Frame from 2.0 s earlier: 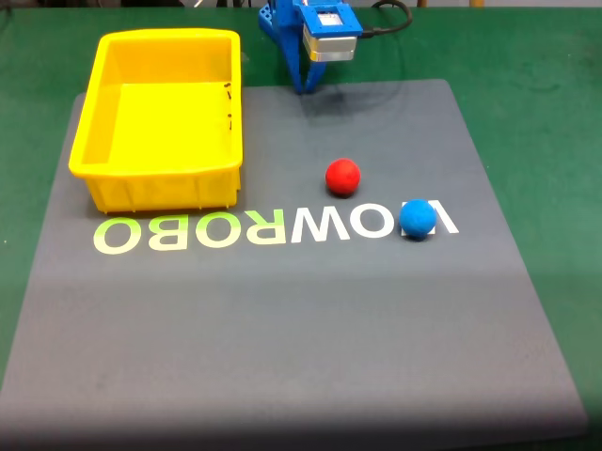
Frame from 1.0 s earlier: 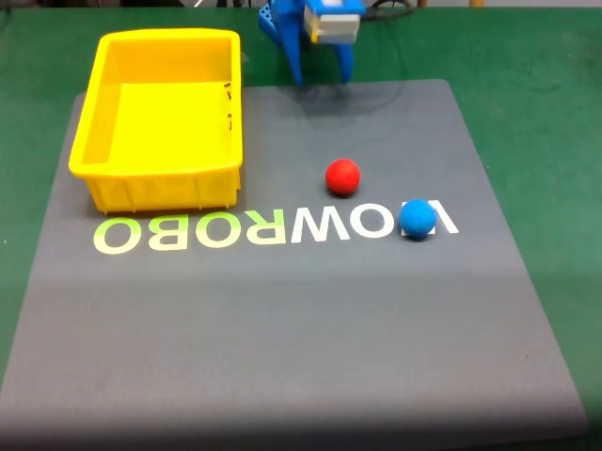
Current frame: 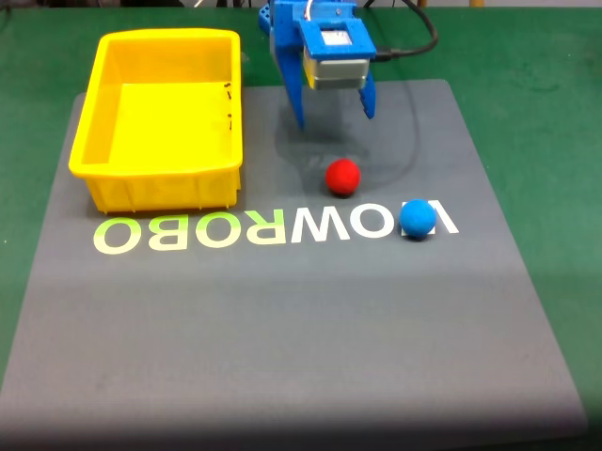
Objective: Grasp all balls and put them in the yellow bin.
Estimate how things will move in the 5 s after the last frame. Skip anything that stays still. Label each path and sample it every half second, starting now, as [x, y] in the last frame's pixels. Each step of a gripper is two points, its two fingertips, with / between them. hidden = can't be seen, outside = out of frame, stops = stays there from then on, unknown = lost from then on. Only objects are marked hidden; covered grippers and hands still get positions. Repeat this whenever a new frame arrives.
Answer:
red ball: [342, 177] [342, 177] [342, 177] [342, 177] [337, 178] [343, 169] [294, 81] [173, 29] [166, 99] [158, 122] [140, 127]
blue robot gripper: [302, 129]/[371, 118] [310, 154]/[375, 146] [309, 172]/[371, 164] [310, 187]/[369, 179] [317, 194]/[357, 189] [328, 188]/[360, 183] [276, 100]/[314, 102] [156, 44]/[188, 54] [127, 35]/[189, 54] [208, 79]/[278, 85] [310, 133]/[380, 122]

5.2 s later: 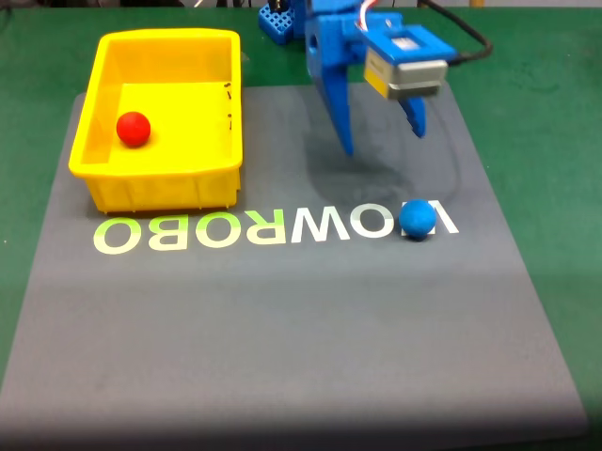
blue ball: [417, 218] [417, 218] [417, 218] [417, 218] [412, 220] [408, 178] [382, 92] [302, 6] hidden [165, 49] [191, 147]
blue robot gripper: [351, 155]/[420, 137] [366, 203]/[431, 183] [376, 226]/[439, 204] [385, 239]/[445, 216] [392, 243]/[433, 229] [392, 201]/[424, 195] [363, 116]/[400, 114] [223, 18]/[258, 22] [131, 0]/[169, 11] [131, 1]/[179, 14] outside

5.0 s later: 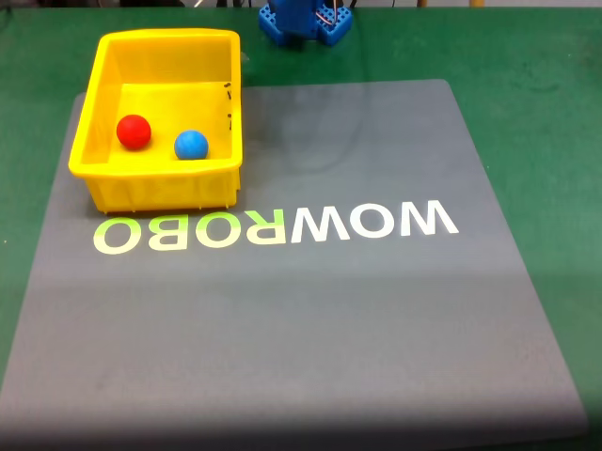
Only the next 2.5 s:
blue robot gripper: outside [319, 54]/[331, 54] [311, 72]/[322, 72] [302, 96]/[310, 95] stops

